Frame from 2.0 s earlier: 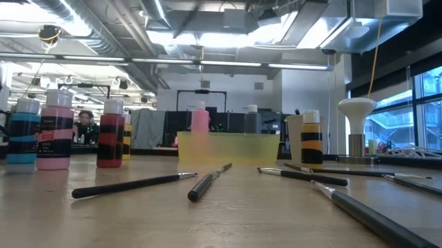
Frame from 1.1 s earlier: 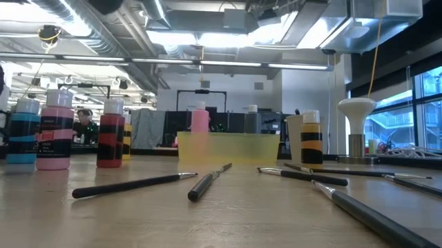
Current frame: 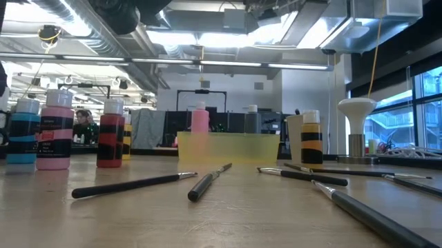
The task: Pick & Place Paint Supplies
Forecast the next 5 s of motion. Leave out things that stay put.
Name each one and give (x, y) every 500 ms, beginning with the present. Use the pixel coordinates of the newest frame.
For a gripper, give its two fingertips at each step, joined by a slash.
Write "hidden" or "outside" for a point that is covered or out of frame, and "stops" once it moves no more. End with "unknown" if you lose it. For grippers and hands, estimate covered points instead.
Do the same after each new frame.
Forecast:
thin black paintbrush: hidden hidden (238, 1) (238, 1) hidden (310, 1) (361, 3) (361, 23) (348, 36) (338, 53) (330, 70)
robot's right gripper: outside outside outside outside outside outside outside (354, 24)/(354, 25) (343, 30)/(343, 31) (333, 51)/(334, 52) (325, 69)/(326, 70)

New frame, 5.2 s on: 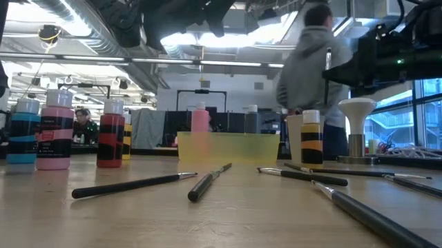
thin black paintbrush: (327, 76) (318, 83) (311, 92) (308, 95) (307, 96) (307, 96) (307, 96) hidden hidden hidden hidden
robot's left gripper: outside outside outside outside outside outside outside outside outside (245, 5)/outside (245, 5)/outside
robot's right gripper: (322, 75)/(322, 76) (313, 80)/(313, 81) (304, 91)/(305, 92) (302, 92)/(303, 93) (303, 93)/(303, 94) (302, 93)/(303, 94) (302, 95)/(304, 97) (300, 86)/(305, 90) (305, 54)/(300, 62) (318, 71)/(306, 79) (322, 91)/(310, 98)

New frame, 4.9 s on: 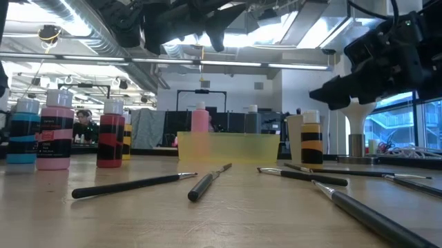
orange paint bottle with black tape: (311, 139) (311, 139) (311, 139) (311, 139) (311, 140) (310, 140) (309, 140) (302, 122) (296, 103) (296, 94) (294, 92)
thin black paintbrush: (298, 167) (298, 167) (298, 167) (296, 167) (294, 167) (292, 167) (277, 167) (267, 166) (261, 166) stops
robot's left gripper: (245, 5)/outside (245, 5)/outside (245, 5)/outside (245, 5)/outside (245, 5)/outside (245, 5)/outside (245, 5)/outside (246, 12)/(241, 1) (252, 34)/(249, 28) (252, 24)/(247, 18) (255, 25)/(249, 13)
robot's right gripper: (322, 89)/(309, 96) (321, 101)/(310, 106) (325, 101)/(312, 107) (323, 103)/(312, 109) (320, 107)/(309, 112) (303, 120)/(296, 123) (303, 123)/(298, 124) (300, 110)/(295, 112) (290, 76)/(283, 81) (292, 70)/(284, 75) (292, 71)/(284, 76)

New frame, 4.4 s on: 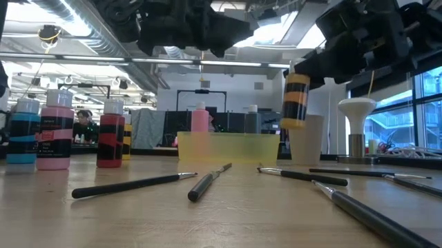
orange paint bottle with black tape: (296, 95) (294, 93) (292, 90) (290, 87) (284, 80) (277, 73) (274, 69) (273, 68) (270, 64) stops
robot's left gripper: (253, 32)/(249, 26) (255, 23)/(249, 13) (256, 33)/(250, 17) (269, 74)/(264, 66) (275, 79)/(272, 67) (274, 80)/(275, 71) (274, 79)/(276, 70) (274, 79)/(276, 70) (276, 71)/(277, 60) stops
robot's right gripper: (292, 70)/(284, 75) (292, 71)/(284, 76) (292, 71)/(284, 75) (289, 60)/(281, 66) (283, 62)/(277, 66) (280, 53)/(275, 57) (273, 47)/(269, 51) (273, 45)/(268, 49) stops

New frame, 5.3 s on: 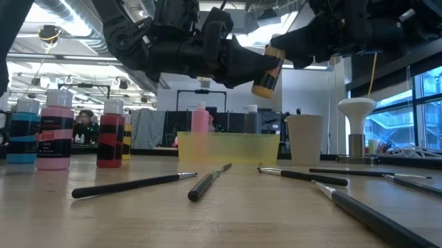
orange paint bottle with black tape: (269, 66) (260, 79) (242, 99) (214, 105) (209, 109) (204, 113) (200, 116) (200, 120) (200, 123) stops
robot's left gripper: (276, 69)/(277, 64) (270, 78)/(274, 73) (244, 100)/(248, 97) (216, 105)/(220, 103) (212, 107)/(216, 105) (205, 111)/(206, 108) (204, 121)/(204, 119) (202, 129)/(202, 127) stops
robot's right gripper: (271, 43)/(266, 49) (268, 27)/(267, 35) (281, 7)/(276, 16) (281, 19)/(276, 27) (282, 19)/(276, 27) (282, 20)/(276, 27) (281, 20)/(276, 27) (281, 22)/(276, 29) (279, 29)/(274, 35) stops

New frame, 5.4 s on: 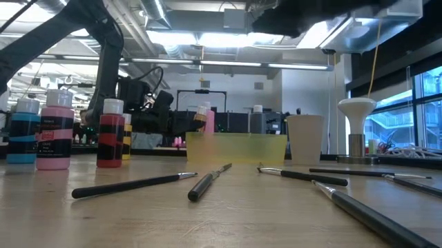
orange paint bottle with black tape: (200, 124) (200, 124) (200, 124) (200, 124) (200, 124) (201, 124) (201, 124) (205, 137) stops
robot's right gripper: (251, 28)/(252, 32) (225, 67)/(227, 70) (215, 102)/(216, 103) (218, 107)/(218, 107) (217, 111)/(217, 111) (215, 115)/(215, 115) (215, 114)/(215, 114) (214, 119)/(214, 119) (212, 120)/(212, 120) stops

